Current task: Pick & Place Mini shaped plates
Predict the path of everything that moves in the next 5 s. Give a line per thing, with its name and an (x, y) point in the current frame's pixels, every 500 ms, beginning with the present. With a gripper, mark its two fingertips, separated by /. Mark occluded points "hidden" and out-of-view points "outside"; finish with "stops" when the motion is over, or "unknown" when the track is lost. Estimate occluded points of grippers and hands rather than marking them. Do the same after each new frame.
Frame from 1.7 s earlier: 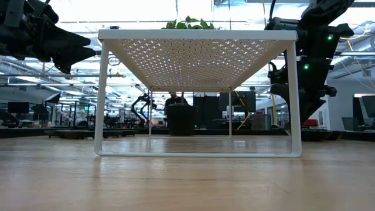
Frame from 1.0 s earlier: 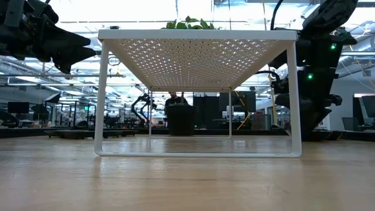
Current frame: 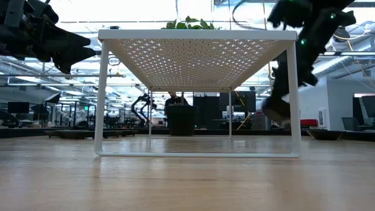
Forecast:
robot's right gripper: (272, 100)/(272, 100) (232, 43)/(232, 43) (206, 39)/(206, 39) (208, 51)/(208, 51) (207, 49)/(209, 50) (243, 48)/(246, 48) (298, 99)/(304, 97) (308, 127)/(314, 125) (311, 127)/(317, 125) (316, 134)/(322, 132) (319, 133)/(320, 133)

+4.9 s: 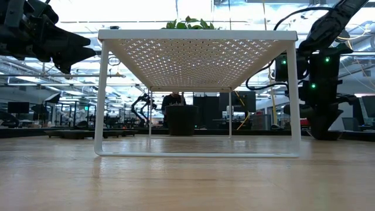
black mini dish: (326, 135) (293, 117) (267, 103) hidden hidden hidden hidden hidden hidden hidden hidden
robot's right gripper: (318, 134)/(321, 133) (301, 128)/(301, 128) (255, 83)/(255, 83) (215, 21)/(215, 21) (207, 48)/(207, 48) (209, 54)/(209, 54) (208, 55)/(208, 55) (222, 4)/(223, 7) (268, 48)/(266, 51) (293, 54)/(290, 57) (298, 57)/(294, 59)

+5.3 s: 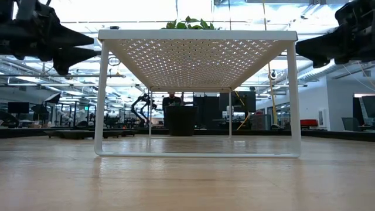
black mini plate: (73, 134) (73, 134) (73, 134) (73, 134) (73, 134) (73, 134) (84, 123) hidden hidden hidden hidden
robot's left gripper: (98, 53)/(95, 41) (79, 88)/(89, 82) (66, 125)/(81, 125) (55, 126)/(70, 127) (58, 134)/(72, 136) (68, 134)/(69, 134) (78, 122)/(79, 122) (121, 56)/(122, 56) (153, 51)/(153, 50) (159, 71)/(159, 70) (163, 65)/(164, 64)
robot's right gripper: (297, 50)/(293, 53) (297, 41)/(293, 44) stops

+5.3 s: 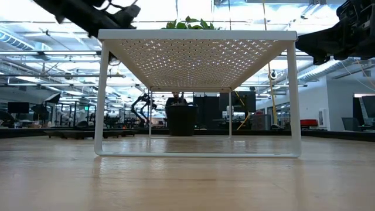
black mini plate: (124, 133) (124, 133) (125, 133) (127, 133) (127, 129) (121, 111) hidden hidden hidden hidden hidden
robot's left gripper: (147, 61)/(150, 56) (107, 101)/(119, 100) (110, 131)/(120, 131) (114, 136)/(124, 136) (119, 135)/(121, 135) (113, 107)/(113, 107) (125, 66)/(126, 66) (149, 36)/(149, 36) (156, 53)/(156, 52) (157, 62)/(158, 60) (152, 56)/(157, 49)

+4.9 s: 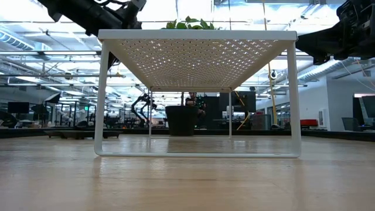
black footed mini plate: (67, 134) (67, 134) (67, 134) (67, 134) (67, 134) (74, 134) (93, 134) stops
black footed mini plate: (91, 134) (91, 134) (91, 134) (91, 134) (91, 134) (93, 134) (108, 135) stops
robot's left gripper: (155, 60)/(159, 53) (107, 72)/(113, 67) (67, 102)/(76, 102) (56, 120)/(65, 122) (51, 125)/(59, 129) (72, 134)/(81, 137) (87, 134)/(95, 135) (87, 124)/(95, 125) (76, 133)/(84, 134) (76, 134)/(84, 135) (79, 135)/(80, 135)

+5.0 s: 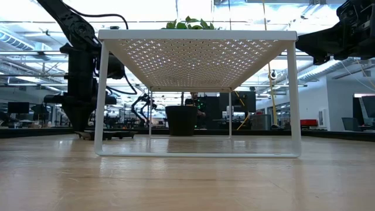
black footed mini plate: (93, 134) (94, 126) (114, 96) hidden hidden hidden hidden hidden hidden hidden hidden
robot's left gripper: (79, 135)/(80, 135) (87, 121)/(87, 121) (121, 79)/(121, 79) (152, 39)/(152, 39) (159, 55)/(159, 55) (160, 54)/(160, 54) (159, 54)/(159, 54) (158, 59)/(159, 58) (160, 60)/(163, 57) (167, 61)/(169, 60) (169, 74)/(171, 73)

